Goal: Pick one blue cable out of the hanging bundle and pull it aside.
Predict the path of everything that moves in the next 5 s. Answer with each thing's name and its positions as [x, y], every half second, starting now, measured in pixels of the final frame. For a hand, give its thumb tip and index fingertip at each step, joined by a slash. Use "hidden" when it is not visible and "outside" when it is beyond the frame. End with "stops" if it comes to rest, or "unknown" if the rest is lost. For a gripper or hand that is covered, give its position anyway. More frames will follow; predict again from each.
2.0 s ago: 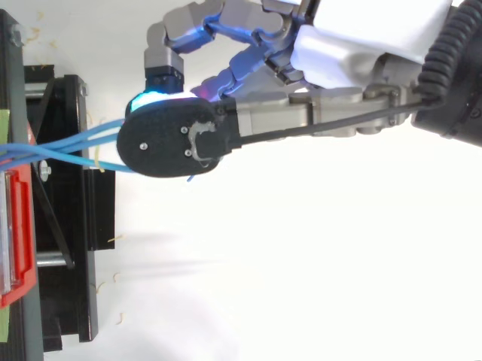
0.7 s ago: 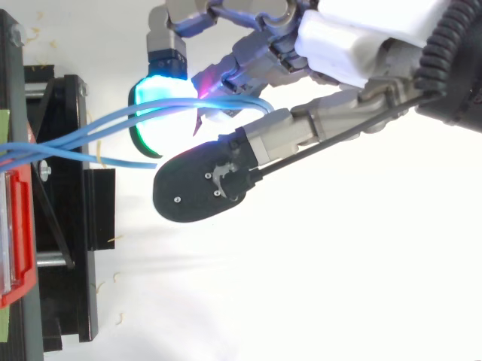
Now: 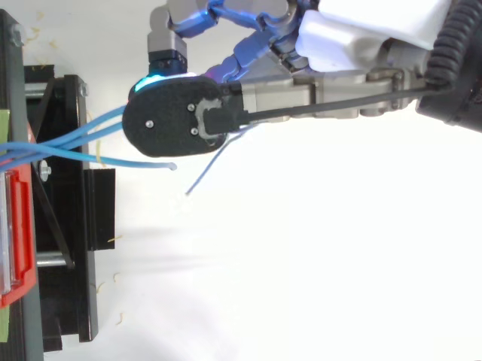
blue cable: [138, 108] [139, 111] [141, 108] [139, 108] [139, 108] [141, 111] [141, 113] [141, 110] [139, 108] [139, 111] [138, 123]
five-fingered robot hand: [131, 122]/[163, 149] [133, 141]/[166, 150] [160, 197]/[169, 149] [148, 167]/[166, 149] [133, 118]/[166, 149] [135, 135]/[171, 150] [144, 151]/[170, 148] [157, 182]/[170, 148] [153, 171]/[166, 148] [131, 106]/[168, 150] [141, 138]/[171, 151]

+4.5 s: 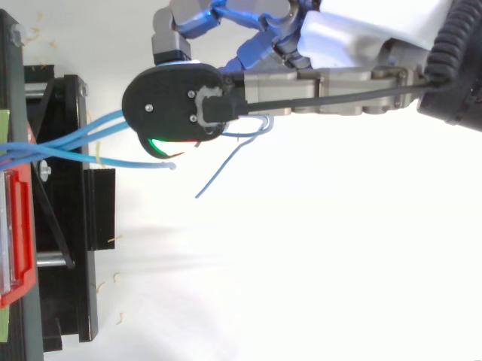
blue cable: [151, 118] [151, 120] [152, 122] [154, 122] [149, 128] [149, 128] [151, 128] [151, 130] [161, 132] [178, 133] [180, 119]
blue cable: [139, 111] [138, 123] [138, 136] [137, 144] [135, 146] [135, 144] [136, 145] [136, 146] [145, 145] [160, 145] [156, 155]
blue cable: [87, 159] [86, 160] [86, 161] [86, 162] [85, 164] [85, 163] [85, 163] [85, 162] [100, 172] [125, 190] [106, 167]
five-fingered robot hand: [131, 106]/[168, 150] [141, 138]/[171, 151] [152, 169]/[175, 151] [158, 188]/[177, 151] [147, 158]/[171, 156] [140, 145]/[171, 156] [138, 132]/[171, 156] [136, 130]/[174, 157] [166, 133]/[202, 153] [219, 134]/[246, 145] [239, 132]/[262, 134]

